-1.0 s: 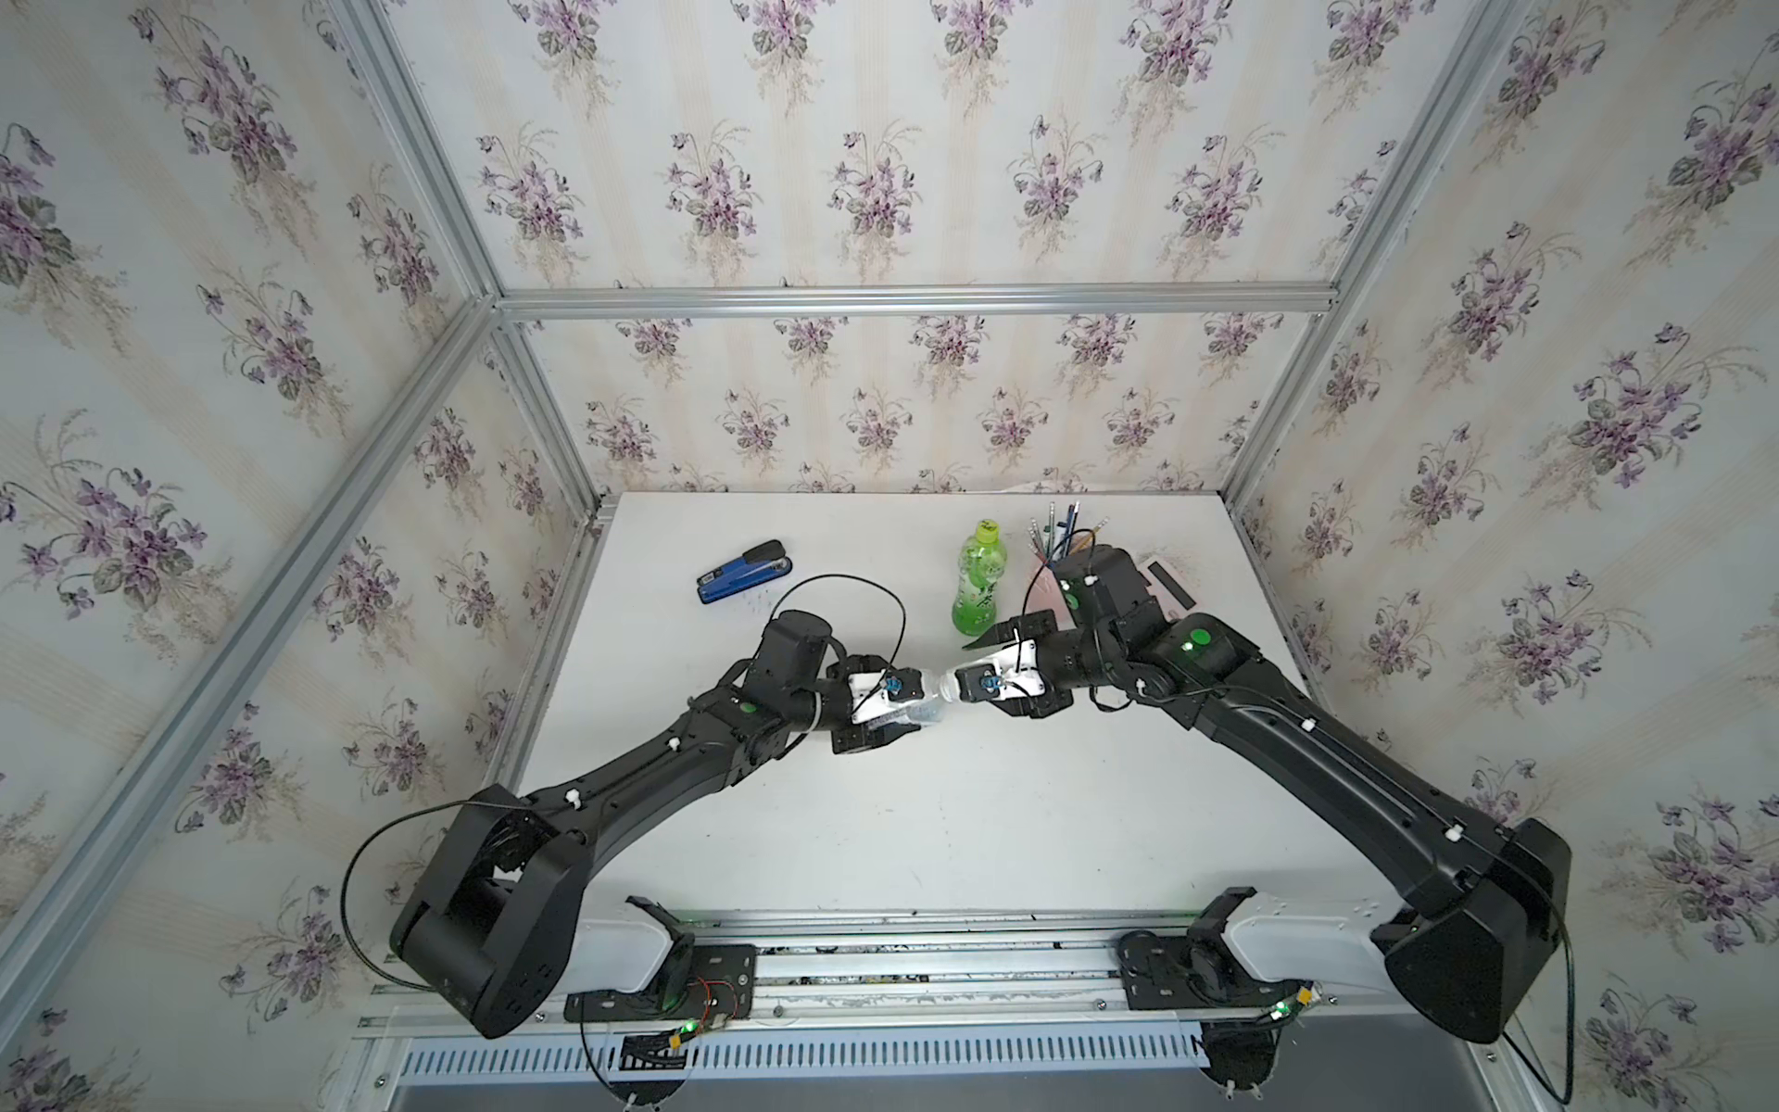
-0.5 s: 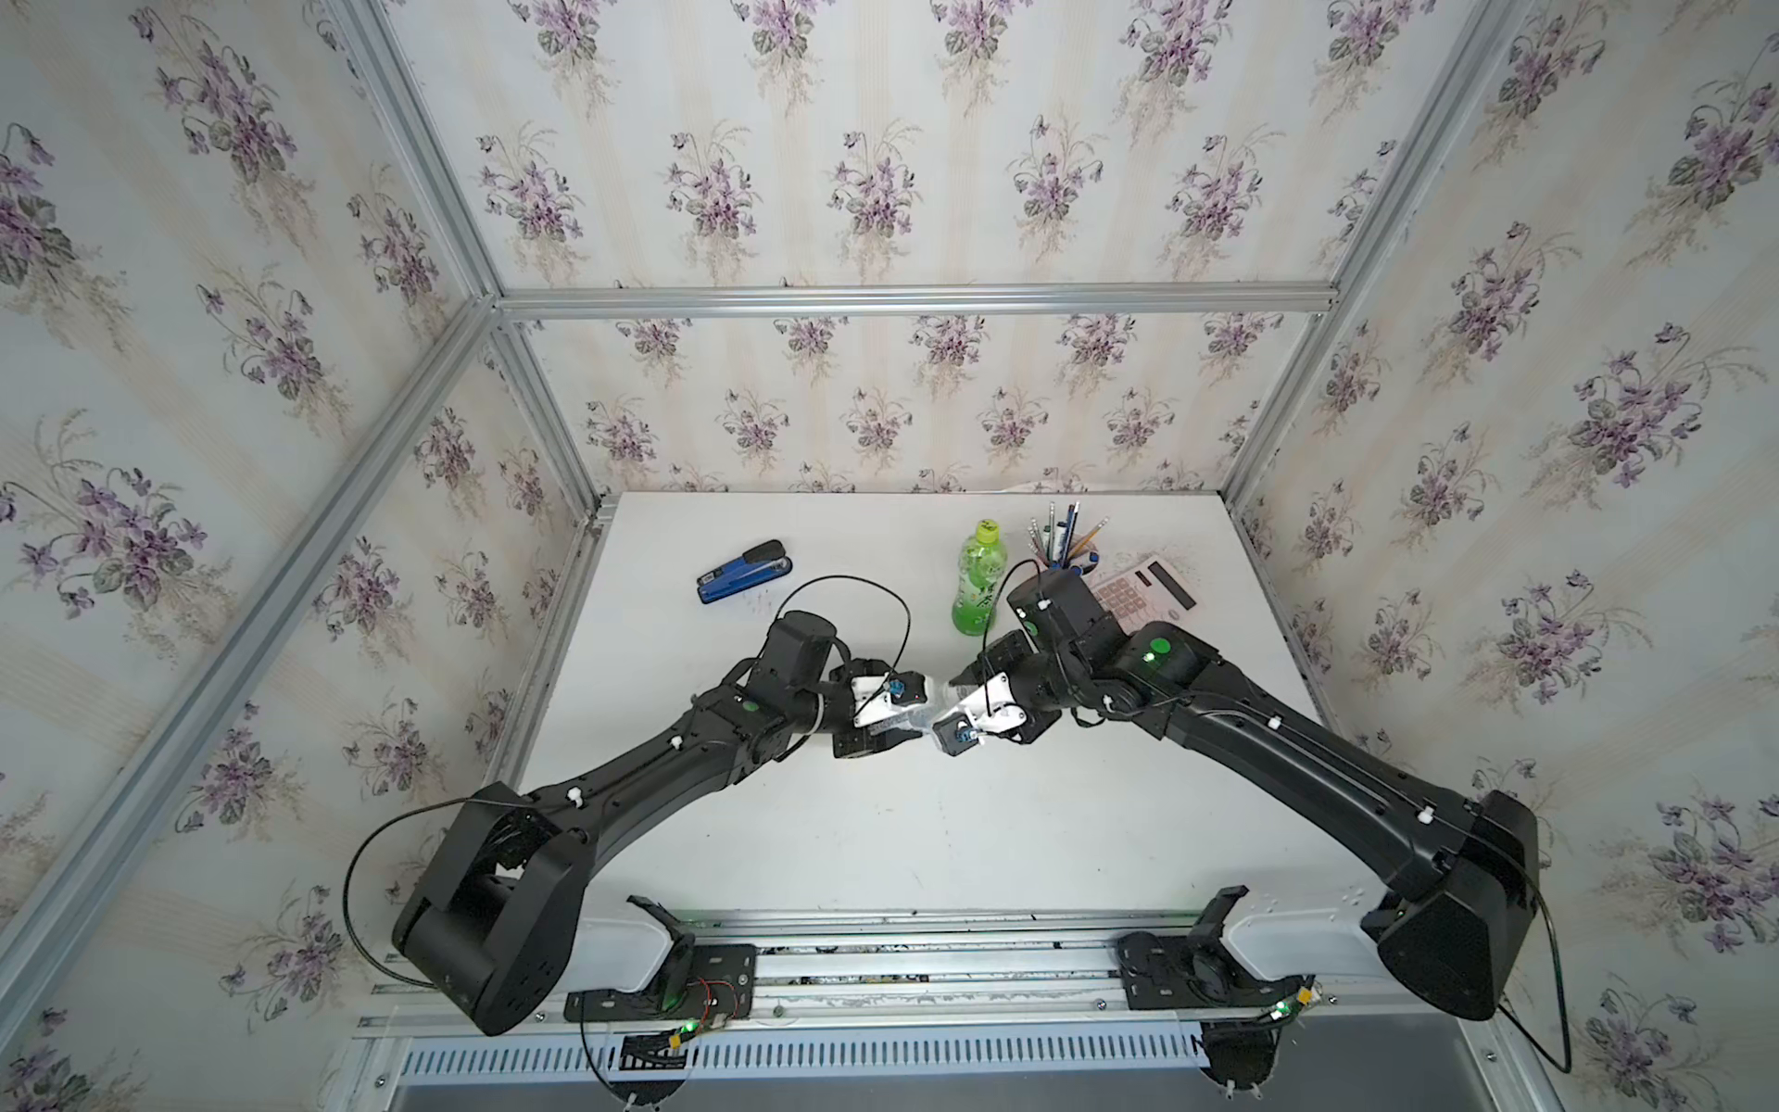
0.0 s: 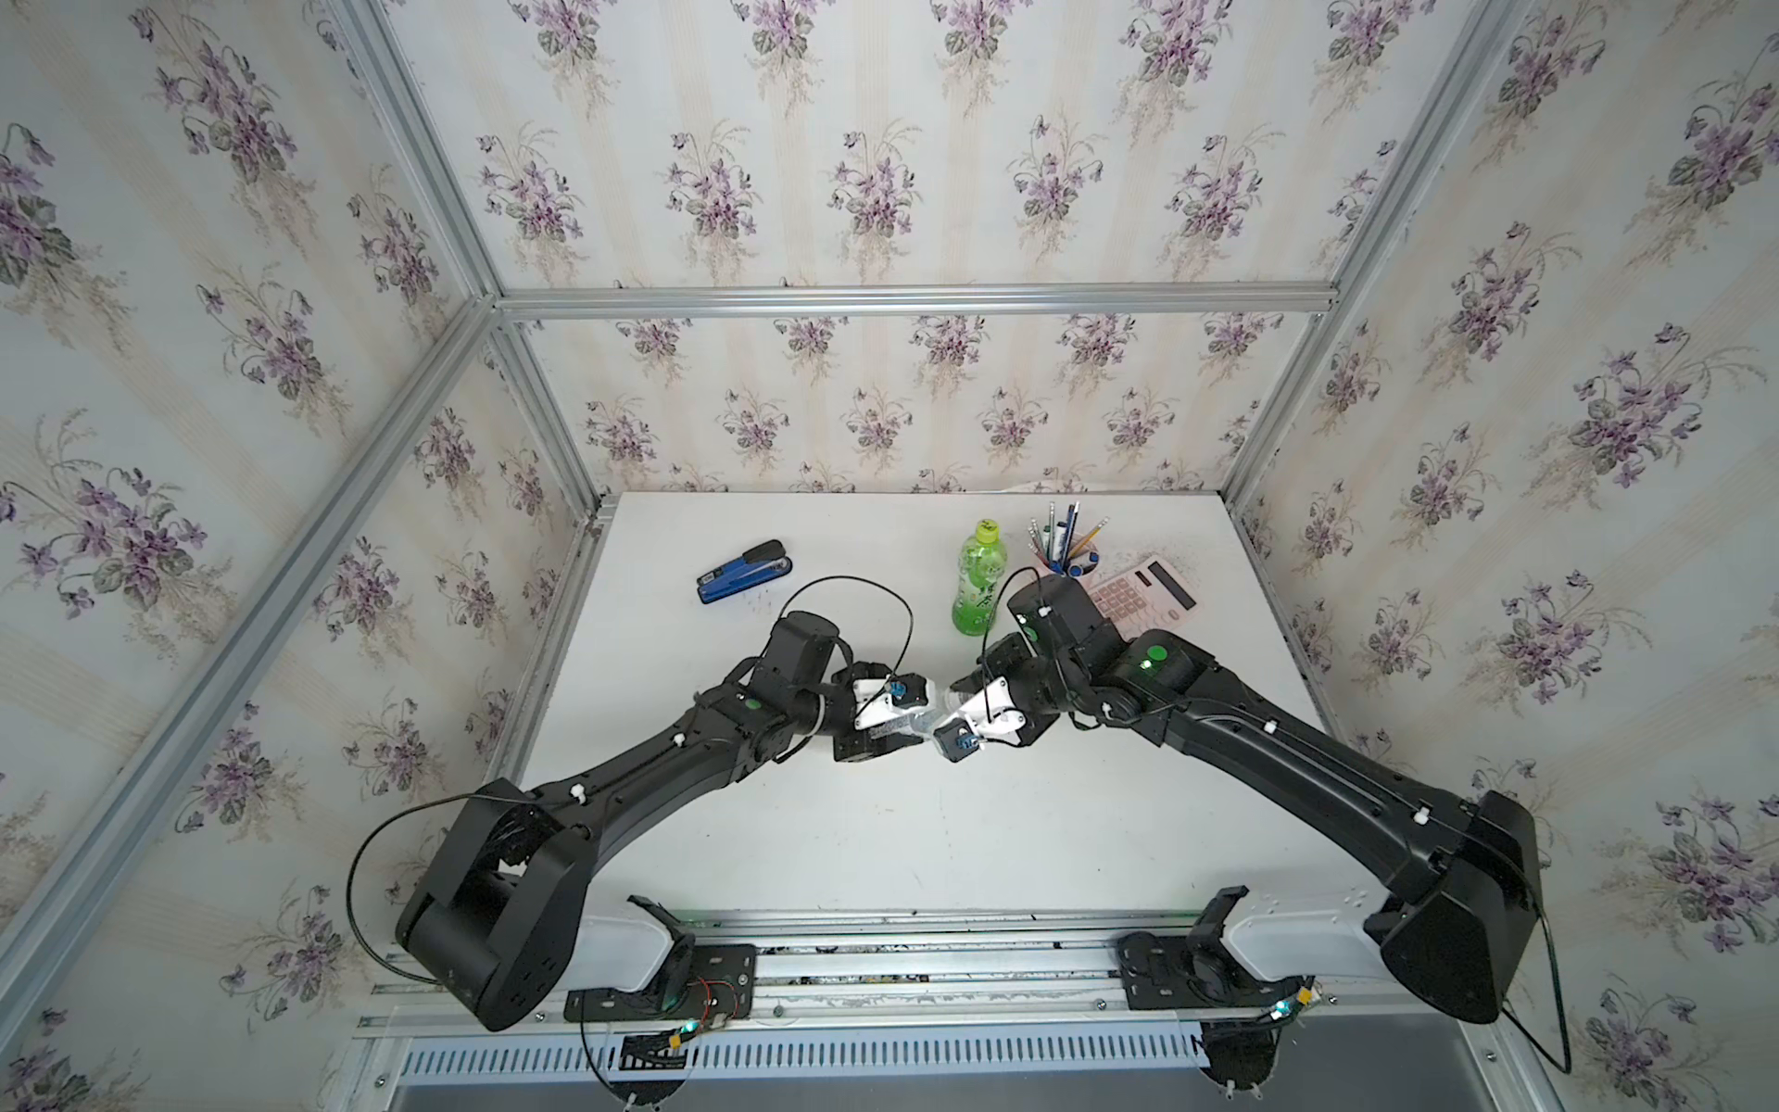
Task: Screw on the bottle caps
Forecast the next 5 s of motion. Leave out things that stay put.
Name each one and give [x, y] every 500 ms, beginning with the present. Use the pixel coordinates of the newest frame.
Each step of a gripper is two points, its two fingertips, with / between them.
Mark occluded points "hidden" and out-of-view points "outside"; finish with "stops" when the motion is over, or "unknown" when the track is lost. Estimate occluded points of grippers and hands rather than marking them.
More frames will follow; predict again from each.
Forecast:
clear plastic bottle: [889, 712] [893, 697] [897, 681] [898, 678] [905, 672] [913, 665] stops
robot's left gripper: [914, 692]/[918, 737] [899, 664]/[913, 706] [905, 654]/[920, 690] [897, 639]/[920, 672] [908, 644]/[939, 677] [910, 643]/[942, 675] [901, 633]/[950, 682] [819, 635]/[880, 671] [785, 658]/[847, 680] [784, 662]/[846, 684] [742, 647]/[810, 664]
robot's right gripper: [964, 706]/[956, 689] [943, 672]/[949, 656] [945, 641]/[955, 652] [975, 614]/[995, 618] [958, 607]/[975, 597] [931, 609]/[953, 601] [927, 609]/[937, 603] [931, 617]/[945, 602] [906, 618]/[920, 603] [906, 644]/[940, 607] [958, 652]/[1010, 605]

